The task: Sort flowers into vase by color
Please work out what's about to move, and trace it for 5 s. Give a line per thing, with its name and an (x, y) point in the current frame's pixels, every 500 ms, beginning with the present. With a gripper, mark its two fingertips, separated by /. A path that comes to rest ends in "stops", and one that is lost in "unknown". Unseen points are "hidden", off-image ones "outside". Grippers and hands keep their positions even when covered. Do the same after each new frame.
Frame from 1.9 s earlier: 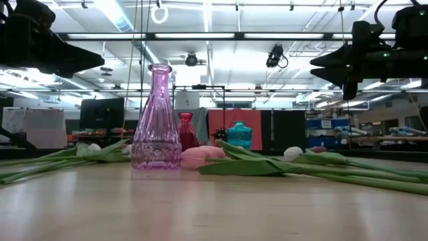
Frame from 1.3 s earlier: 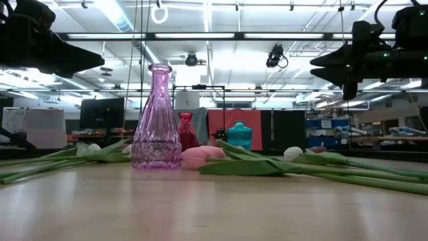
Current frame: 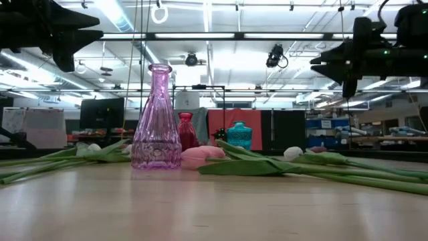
white tulip: (57, 162) (57, 162) (57, 162) (57, 162) (57, 162) (57, 162) (60, 157) (118, 90) (172, 28) (194, 37) (199, 51)
robot's left gripper: (103, 33)/(99, 22) (108, 45)/(108, 35) (111, 65)/(116, 55) (71, 124)/(82, 118) (74, 147)/(87, 145) (70, 161)/(83, 161) (77, 160)/(78, 160) (145, 77)/(145, 77) (190, 3)/(190, 3) (202, 17)/(202, 17) (204, 32)/(204, 32)
robot's right gripper: (311, 57)/(311, 67) (312, 49)/(310, 59) (296, 42)/(294, 50) (285, 49)/(284, 56) (279, 55)/(278, 61) (279, 50)/(277, 57) (279, 50)/(277, 57) (280, 49)/(278, 56) (280, 51)/(278, 58) (280, 52)/(278, 59) (279, 56)/(278, 63)

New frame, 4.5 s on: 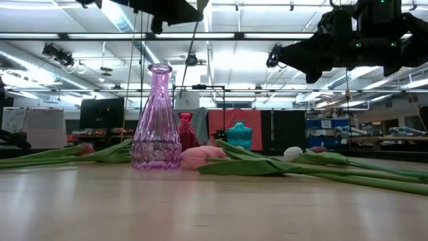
white tulip: (194, 37) (199, 51) (196, 64) (191, 76) (187, 86) (192, 94) stops
white tulip: (72, 156) (72, 156) (72, 156) (72, 156) (72, 156) (72, 156) (72, 156) (73, 157) (84, 133) (167, 76) (189, 48)
robot's left gripper: (202, 17)/(202, 17) (204, 32)/(204, 32) (204, 46)/(205, 46) (193, 66)/(193, 65) (172, 86)/(177, 80) (111, 131)/(118, 123) (80, 143)/(88, 141) (74, 170)/(80, 171) (112, 131)/(112, 131) (179, 69)/(179, 69) (195, 37)/(195, 37)

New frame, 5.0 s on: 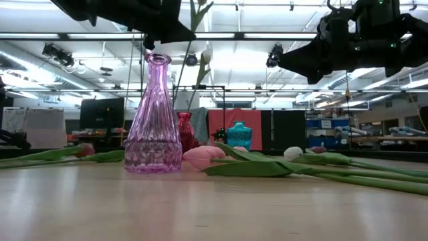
white tulip: (189, 48) (193, 60) (197, 72) (197, 78) (197, 85) (197, 90) stops
purple tulip: (80, 159) (80, 159) (80, 159) (80, 159) (80, 159) (81, 155) (96, 113) (156, 17) (163, 10) (167, 33) (163, 52)
robot's left gripper: (195, 37)/(195, 37) (201, 39)/(201, 39) (201, 63)/(202, 62) (163, 89)/(169, 85) (94, 148)/(104, 148) (100, 162)/(106, 164) (148, 98)/(148, 98) outside outside outside (157, 34)/(152, 17)

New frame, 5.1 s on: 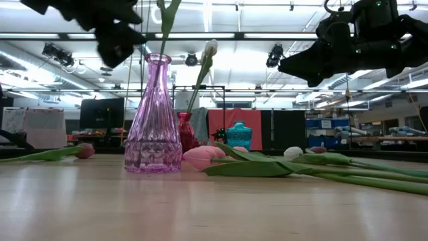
purple tulip: (47, 155) (47, 155) (46, 155) (48, 152) (73, 129) (112, 62) (143, 7) (146, 5) (155, 24) (160, 50) (157, 54)
robot's left gripper: (145, 41)/(141, 24) (58, 121)/(65, 117) (42, 140)/(51, 143) (36, 160)/(45, 164) (112, 123)/(112, 123) (167, 2)/(167, 1) outside outside outside (155, 11)/outside (108, 25)/(93, 9)
robot's right gripper: (280, 63)/(278, 68) (280, 61)/(278, 67) (280, 60)/(278, 66) (281, 57)/(278, 63) (281, 58)/(278, 64) (280, 66)/(278, 71) (280, 71)/(279, 75) (279, 69)/(279, 74) (280, 70)/(279, 75) (291, 94)/(292, 98) (315, 118)/(321, 120)

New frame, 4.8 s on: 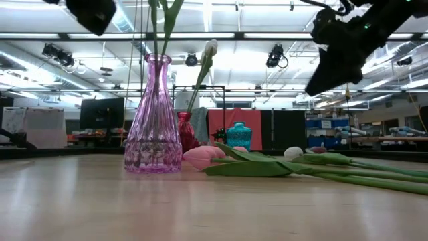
purple tulip: (366, 160) (366, 160) (359, 157) (301, 98) (249, 55) (234, 23) (201, 13) (178, 13) (171, 34) (167, 51) (165, 55)
robot's left gripper: (114, 6)/outside (108, 45)/(97, 35) (104, 53)/(92, 45) (111, 65)/(100, 56) (121, 57)/(116, 53) (124, 50)/(120, 44) (125, 48)/(121, 41) (125, 47)/(121, 40) (126, 43)/(123, 36) stops
robot's right gripper: (307, 93)/(311, 96) (325, 152)/(332, 152) (329, 163)/(331, 163) (279, 91)/(279, 91) (239, 33)/(239, 34) outside outside outside outside outside (268, 82)/(269, 85)

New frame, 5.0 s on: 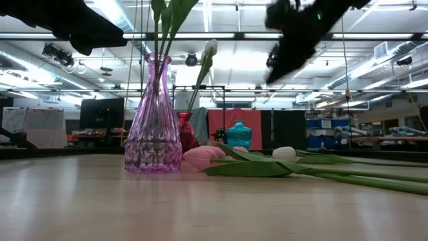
white tulip: (346, 160) (346, 160) (346, 160) (340, 156) (307, 138) (266, 101) (235, 50) (214, 33) (192, 42) (186, 55) (190, 71)
robot's left gripper: (126, 42)/(123, 34) (126, 42)/(122, 35) (126, 42)/(122, 34) (126, 42)/(122, 34) (124, 38)/(118, 29) (117, 36)/(112, 27) (117, 39)/(113, 29) (122, 46)/(122, 38) (121, 52)/(120, 44) (121, 52)/(120, 44) (122, 50)/(121, 41)
robot's right gripper: (268, 82)/(269, 85) (341, 142)/(340, 139) (361, 161)/(358, 159) (364, 166)/(364, 165) (320, 147)/(320, 147) (252, 92)/(252, 92) (236, 36)/(236, 36) (204, 11)/(204, 11) (182, 27)/(182, 27) (187, 48)/(187, 48) (189, 74)/(193, 76)

